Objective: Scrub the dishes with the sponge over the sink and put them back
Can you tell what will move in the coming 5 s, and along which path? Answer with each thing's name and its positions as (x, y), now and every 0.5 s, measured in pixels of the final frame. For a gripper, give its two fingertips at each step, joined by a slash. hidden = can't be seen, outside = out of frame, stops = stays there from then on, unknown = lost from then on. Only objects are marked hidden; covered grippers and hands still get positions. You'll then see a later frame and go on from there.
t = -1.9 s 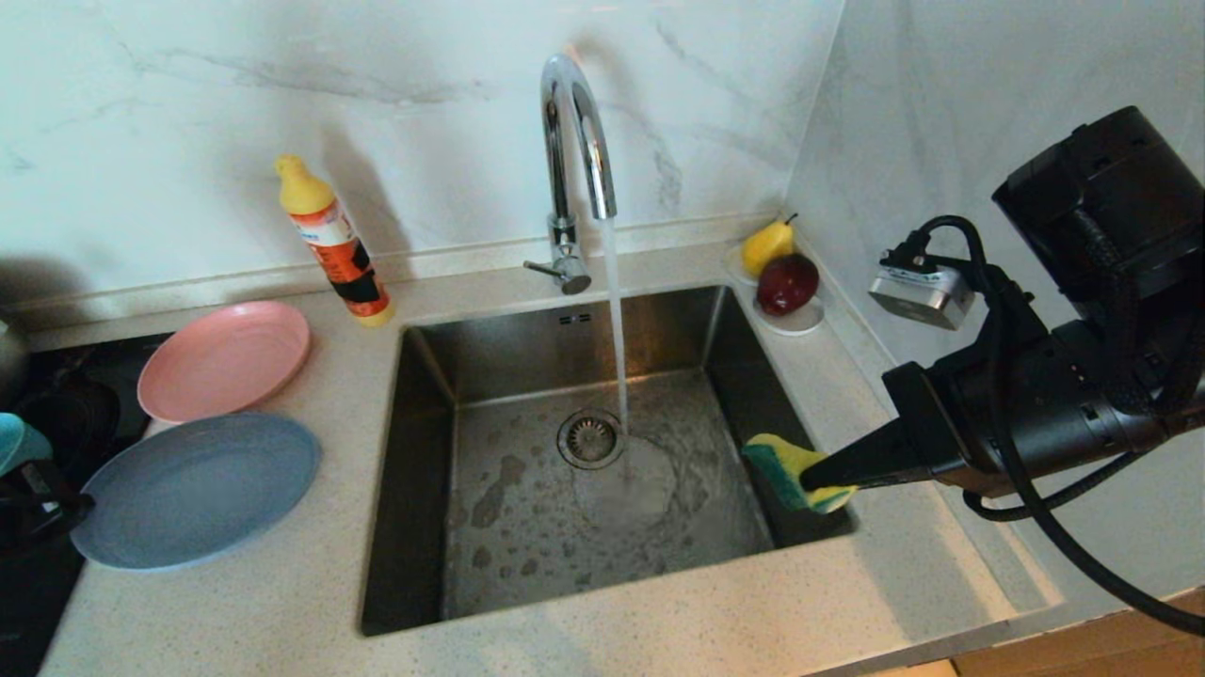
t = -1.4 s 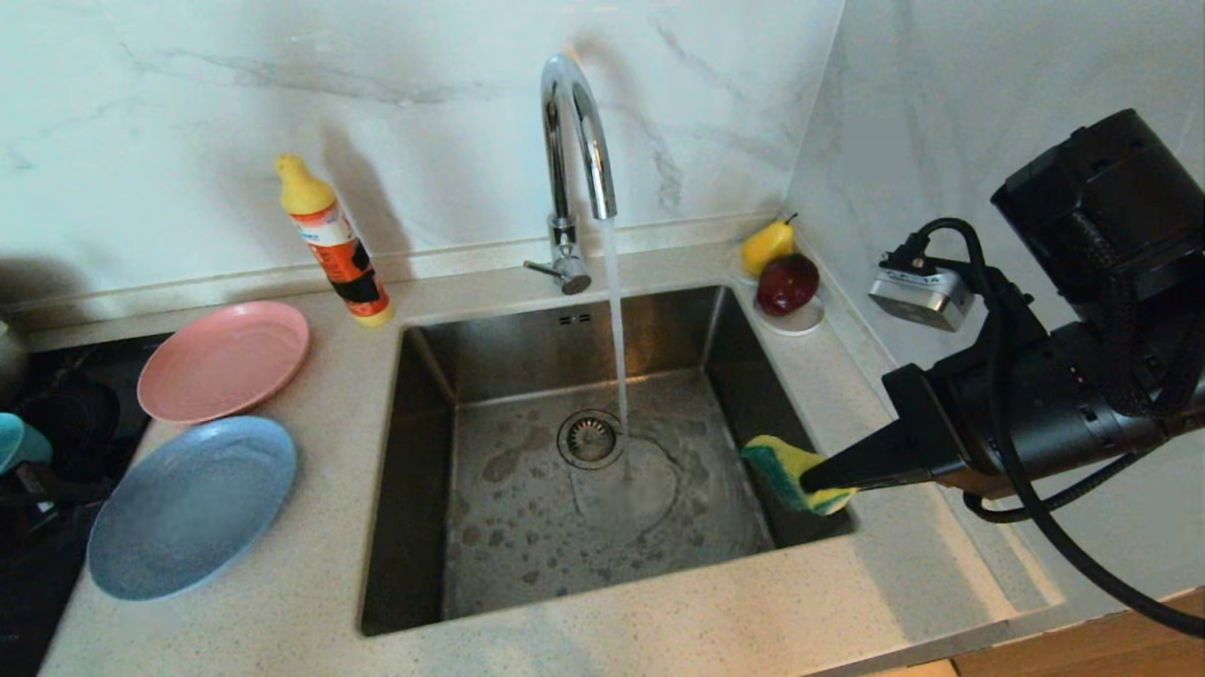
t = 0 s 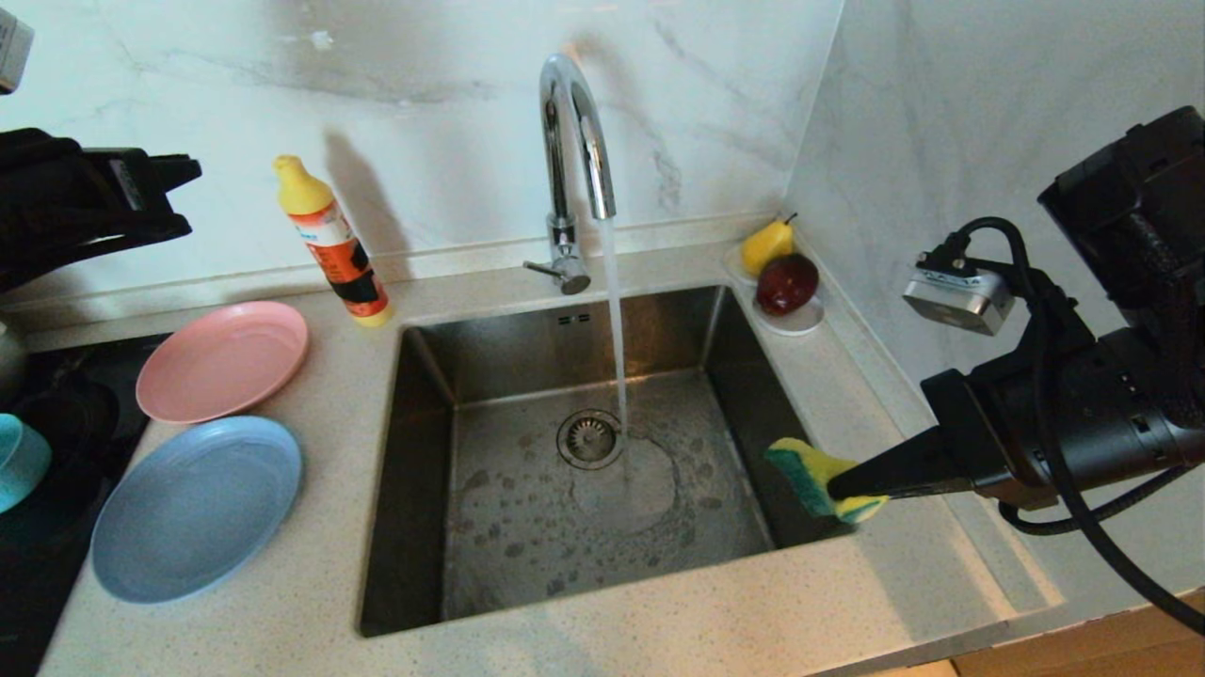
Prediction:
yellow and green sponge: (825, 481) (833, 478) (838, 476) (848, 474) (860, 481) (889, 480) (936, 511) (946, 537) (924, 558) (909, 551) (901, 544)
robot's left gripper: (185, 168)/(187, 169) (127, 201)/(128, 202) (8, 545)/(10, 546) outside outside stops
robot's right gripper: (831, 499)/(833, 499) (841, 495)/(842, 495) (847, 493)/(848, 493) (858, 496)/(859, 496) (870, 503)/(871, 503) (899, 502)/(901, 501) (947, 541)/(949, 539) (963, 570)/(965, 569) (929, 588)/(930, 587) (905, 574)/(907, 573) (906, 554)/(907, 553)

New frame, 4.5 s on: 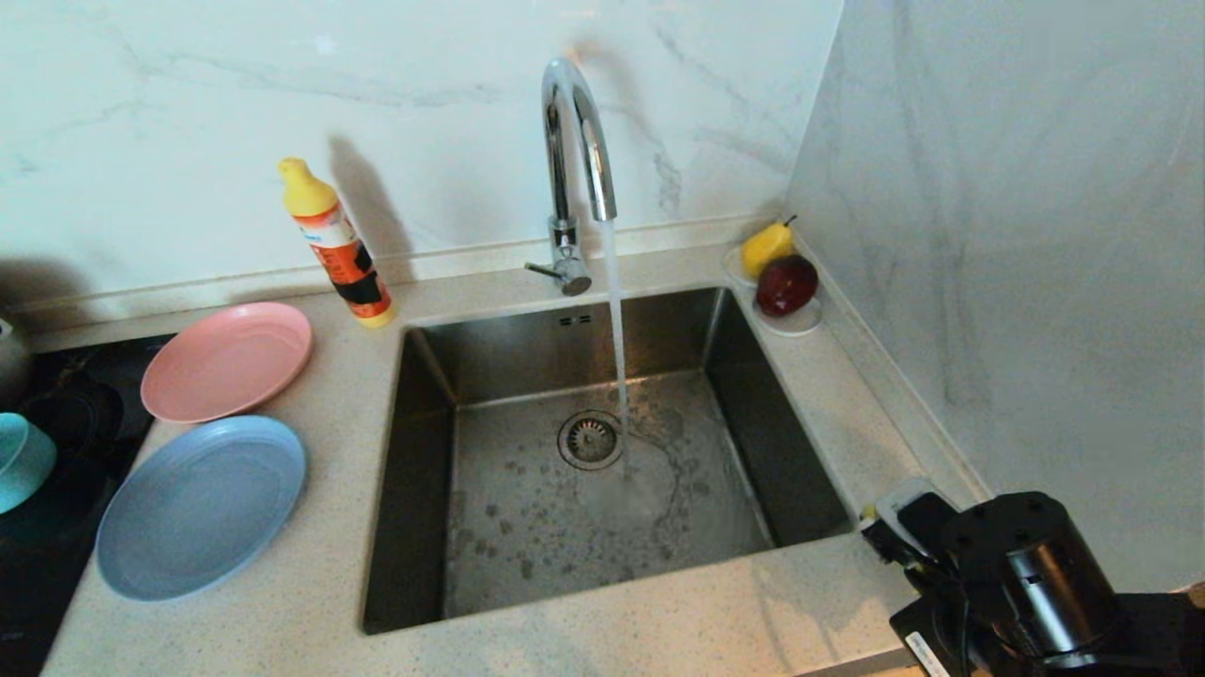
yellow and green sponge: (909, 551) (902, 546) (891, 519) (881, 494) (879, 489) stops
robot's right gripper: (906, 573)/(907, 572) (907, 558)/(908, 557) (889, 526)/(891, 525) (887, 508)/(889, 507) (886, 508)/(888, 507) (877, 514)/(893, 503) (856, 519)/(913, 485) (853, 492)/(913, 456) (905, 412)/(907, 411) (1032, 433)/(1034, 431) (1190, 598)/(1191, 595)

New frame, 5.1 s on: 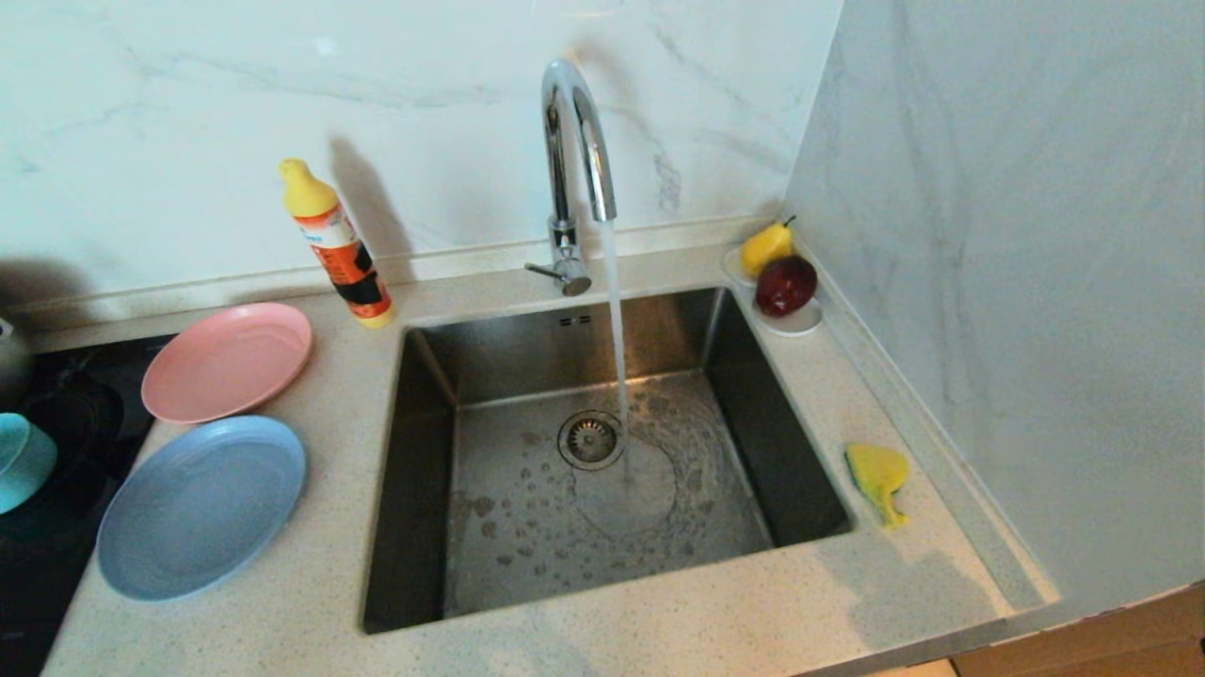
robot's left gripper: outside outside outside outside outside outside (237, 353)/(238, 353) (457, 319)/(457, 319) (514, 325)/(514, 324) (527, 297)/(527, 296) (531, 289)/(532, 288)

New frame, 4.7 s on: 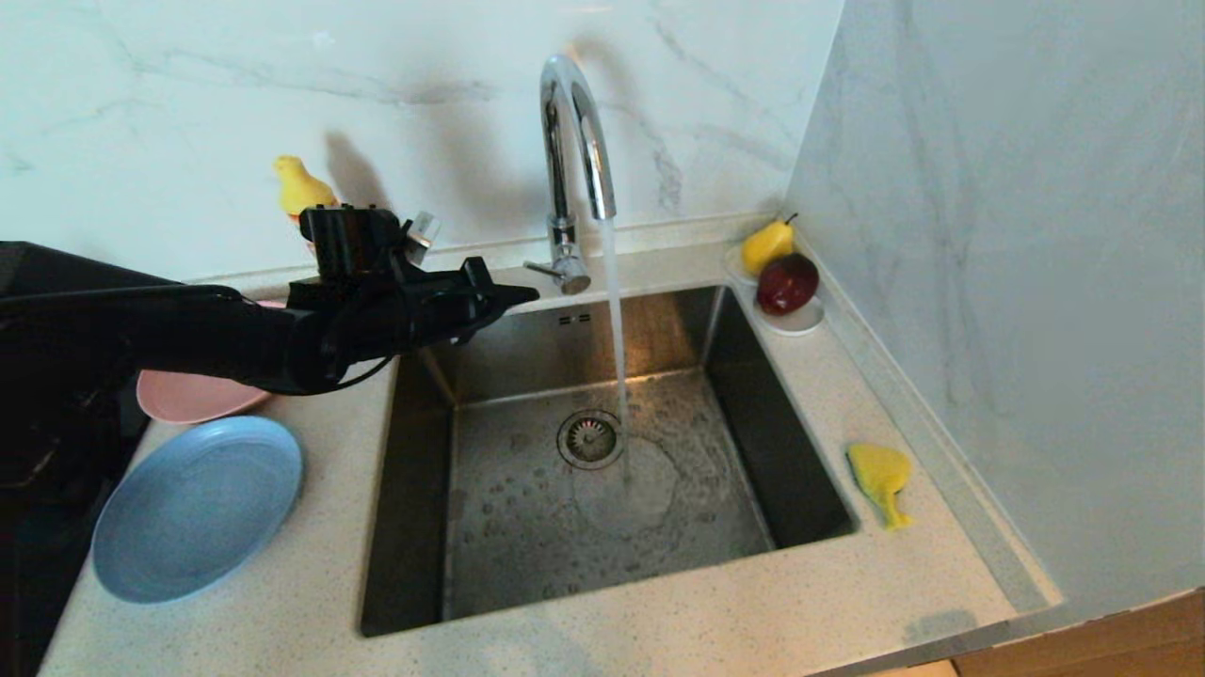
robot's left gripper: (528, 293)/(529, 293) (532, 282)/(533, 282) (537, 269)/(537, 268) (540, 265)/(540, 264) (536, 269)/(537, 268) (531, 264)/(531, 264) (528, 268)/(529, 268) (475, 268)/(476, 267) (219, 299)/(221, 299) outside outside

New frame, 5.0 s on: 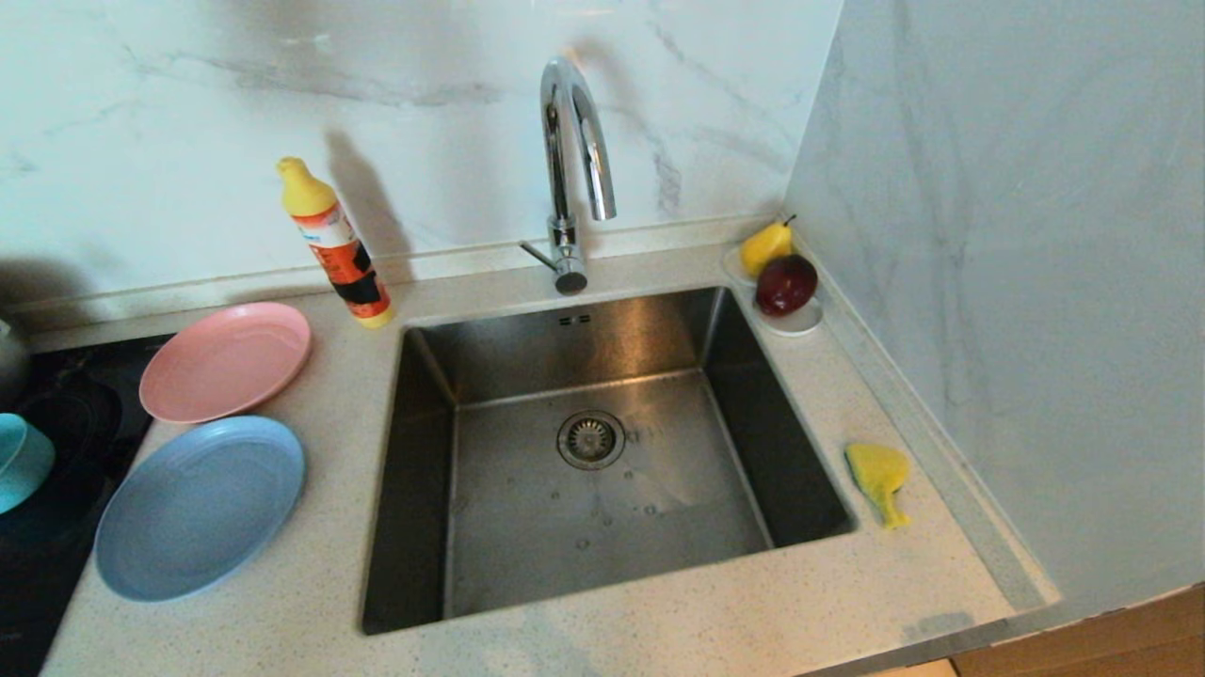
robot's left gripper: outside outside outside/(40, 428) (17, 489)/(86, 433) (32, 481)/(101, 417) (76, 451)/(145, 390) (79, 433)/(151, 376) (90, 432)/(163, 378) (94, 421)/(174, 375) (105, 423)/(187, 381) (106, 421)/(187, 379)

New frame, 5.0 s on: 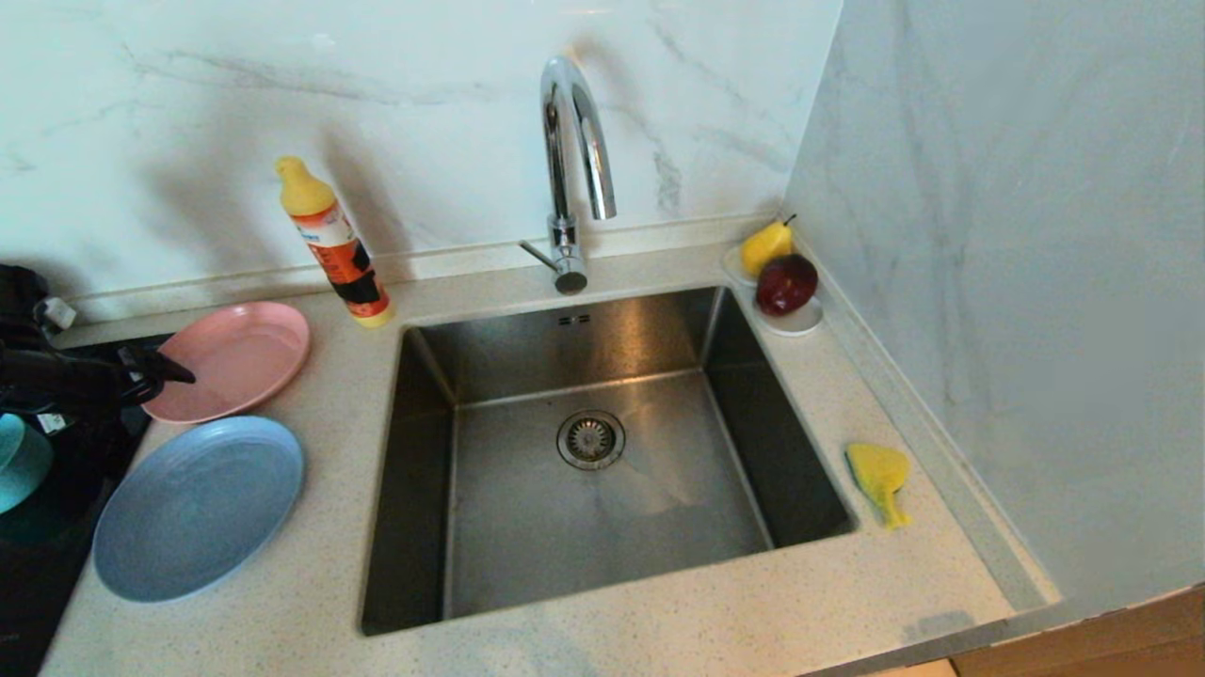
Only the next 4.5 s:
pink plate: (226, 361) (226, 361) (202, 358) (177, 354) (160, 340) (149, 403) (159, 479) (164, 492) (170, 500) (180, 492)
robot's left gripper: (106, 421)/(187, 379) (131, 410)/(166, 392) (130, 398)/(131, 397) (77, 370)/(78, 369) (47, 346)/(48, 345) (32, 410)/(33, 409) (36, 498)/(37, 497) (43, 508)/(44, 507) (61, 509)/(62, 508) (82, 518)/(83, 517)

